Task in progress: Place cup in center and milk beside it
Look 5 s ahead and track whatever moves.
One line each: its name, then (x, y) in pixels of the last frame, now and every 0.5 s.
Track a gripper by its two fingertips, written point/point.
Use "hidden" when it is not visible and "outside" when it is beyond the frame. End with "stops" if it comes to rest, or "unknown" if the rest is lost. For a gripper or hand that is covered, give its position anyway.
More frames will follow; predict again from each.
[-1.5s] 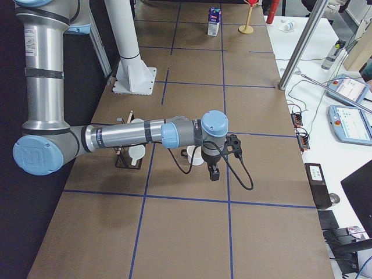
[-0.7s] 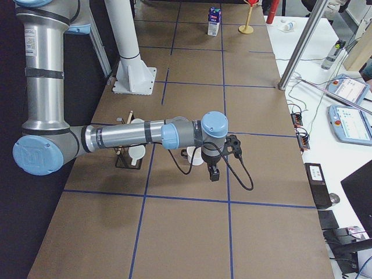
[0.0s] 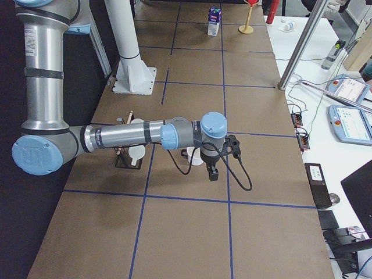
white cup: (195, 155) (195, 155) (195, 155) (197, 147) (201, 128) (206, 110) (212, 95) (218, 83) (218, 83) (219, 82) hidden
robot's left gripper: outside outside outside outside outside outside outside outside outside outside/(215, 2) (213, 9)/(211, 13)
robot's right gripper: (206, 158)/(211, 177) (204, 157)/(209, 175) (204, 149)/(205, 166) (202, 151)/(202, 166) (200, 158)/(200, 162) (205, 123)/(205, 124) (215, 90)/(215, 91) (220, 85)/(219, 86) (219, 82)/(219, 85) (225, 81)/(223, 94) (224, 95)/(223, 109)

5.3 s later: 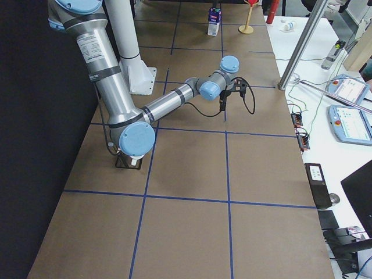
blue and white milk carton: (214, 22) (214, 22) (214, 22) (214, 22) (214, 22) (222, 24) (220, 41) (218, 59) (218, 65) stops
robot's left gripper: (214, 9)/(212, 14) (218, 8)/(216, 14) (217, 9)/(215, 15) (215, 13)/(214, 18) (215, 16)/(213, 19) (222, 17)/(221, 19) (221, 40)/(222, 43) (218, 55)/(219, 58) (219, 59)/(219, 62) (221, 54)/(222, 60) (226, 30)/(227, 34)
robot's right gripper: (222, 97)/(222, 110) (221, 97)/(221, 111) (220, 98)/(220, 111) (220, 97)/(220, 111) (220, 97)/(219, 111) (219, 101)/(218, 114) (217, 111)/(216, 125) (217, 112)/(216, 127) (217, 113)/(217, 127) (217, 113)/(217, 127) (220, 114)/(220, 128)

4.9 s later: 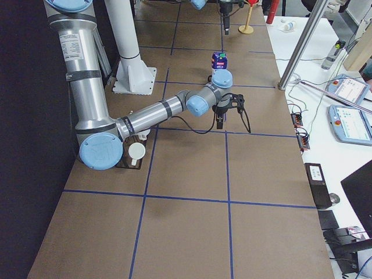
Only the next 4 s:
robot's left gripper: (225, 35)/(227, 39) (226, 12)/(224, 17) outside/(224, 1) outside outside outside stops
robot's right gripper: (218, 113)/(218, 128) (229, 122)/(230, 139) (233, 144)/(236, 163) (229, 167)/(235, 188) (225, 172)/(230, 192) (223, 172)/(228, 193) (223, 169)/(228, 190) (219, 167)/(225, 187) (217, 170)/(222, 190)

